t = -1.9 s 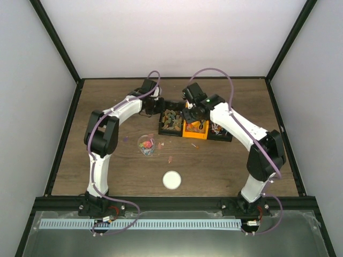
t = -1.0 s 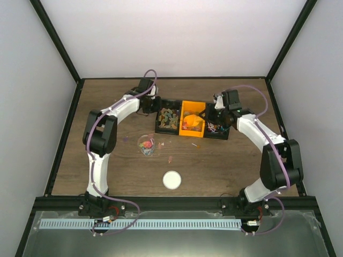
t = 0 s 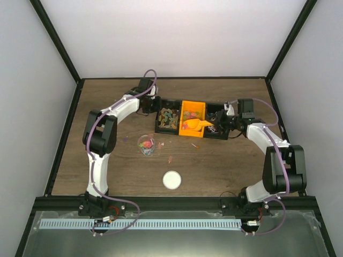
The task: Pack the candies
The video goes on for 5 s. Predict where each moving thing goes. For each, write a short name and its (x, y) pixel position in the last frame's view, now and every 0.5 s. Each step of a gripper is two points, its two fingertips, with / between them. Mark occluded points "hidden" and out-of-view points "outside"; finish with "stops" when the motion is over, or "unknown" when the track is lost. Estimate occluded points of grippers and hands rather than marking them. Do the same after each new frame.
orange plastic scoop: (197, 124) (198, 121) (198, 121) (196, 124) (178, 131) (169, 131) (162, 129) (168, 122) (210, 110) (227, 113) hidden
pale star candy: hidden (181, 143) (181, 154) (181, 160) stops
robot's right gripper: (206, 119)/(208, 121) (210, 116)/(211, 119) (212, 117)/(213, 119) (210, 120)/(211, 123) (190, 127)/(191, 129) (181, 121)/(183, 123) (169, 121)/(172, 122) (175, 115)/(178, 116) (219, 99)/(222, 100) (233, 103)/(237, 103) (216, 115)/(220, 114)

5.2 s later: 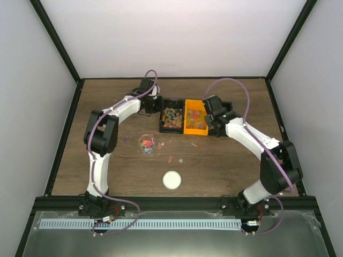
orange plastic scoop: hidden hidden hidden hidden hidden (217, 116) (220, 120) (221, 124) (223, 126) (225, 127) (227, 127)
robot's right gripper: (215, 117)/(219, 116) (210, 119)/(214, 118) (220, 117)/(224, 116) (221, 119)/(225, 118) (214, 114)/(218, 114) (218, 114)/(222, 115) (225, 119)/(228, 120) (228, 123)/(230, 125) (230, 123)/(232, 126) (233, 125)/(234, 127) (237, 125)/(238, 127)

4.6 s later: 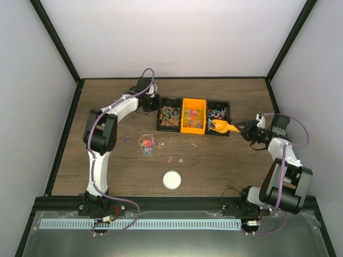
orange plastic scoop: (226, 127) (227, 126) (229, 125) (228, 126) (228, 125) (228, 125) (227, 125) (228, 122) (227, 117) (207, 122) (178, 135)
robot's right gripper: (235, 125)/(236, 127) (238, 125)/(239, 127) (240, 124)/(241, 126) (240, 124)/(240, 126) (239, 125)/(239, 128) (239, 126)/(239, 128) (238, 127)/(238, 130) (242, 124)/(242, 127) (243, 121)/(242, 123) (223, 123)/(223, 125) (192, 131)/(192, 133)

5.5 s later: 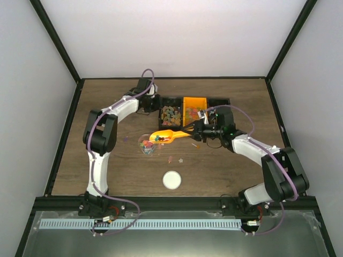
orange plastic scoop: (168, 136) (166, 134) (164, 133) (164, 128) (173, 113) hidden hidden hidden hidden hidden (224, 121)
clear round candy jar: (147, 144) (147, 144) (149, 143) (152, 142) stops
robot's right gripper: (181, 130)/(182, 132) (176, 128)/(178, 129) (169, 124)/(172, 125) (168, 123)/(171, 124) (192, 102)/(195, 103) (223, 96)/(227, 97) (226, 103)/(230, 103) (221, 114)/(225, 113) (218, 117)/(222, 117) (219, 117)/(222, 117) (224, 116)/(228, 116)

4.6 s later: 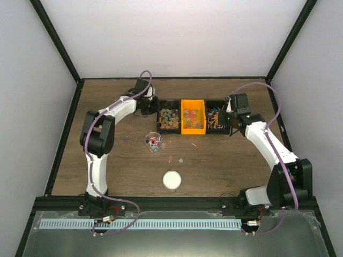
orange plastic scoop: hidden (223, 121) (219, 121) (216, 122) (217, 125) (218, 127) (219, 127) (220, 128) (221, 129) stops
robot's right gripper: (220, 117)/(223, 117) (224, 117)/(228, 116) (215, 117)/(218, 117) (218, 120)/(221, 121) (224, 123)/(226, 125) (226, 125)/(228, 127) (227, 125)/(229, 127) (230, 125)/(231, 127) (232, 128)/(233, 130) (234, 130)/(234, 132) (235, 132)/(235, 134)

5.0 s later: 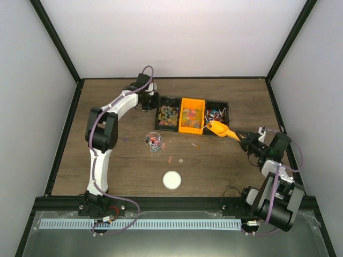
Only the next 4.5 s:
orange plastic scoop: (223, 130) (223, 129) (219, 129) (206, 129) (185, 130) (175, 129) (175, 126) (188, 116) (203, 122) (205, 142)
robot's left gripper: (159, 105)/(161, 105) (161, 107)/(163, 106) (162, 107)/(163, 106) (162, 107)/(164, 106) (163, 107)/(164, 106) (163, 107)/(164, 106) (163, 107)/(164, 106) (160, 106)/(165, 105) (158, 105)/(165, 102) (158, 102)/(165, 99)
robot's right gripper: (235, 132)/(236, 134) (237, 133)/(236, 135) (236, 132)/(236, 134) (224, 128)/(224, 129) (195, 126)/(196, 127) (182, 123)/(184, 125) (181, 119)/(184, 120) (189, 111)/(192, 111) (217, 115)/(219, 117) (220, 146)/(220, 149)

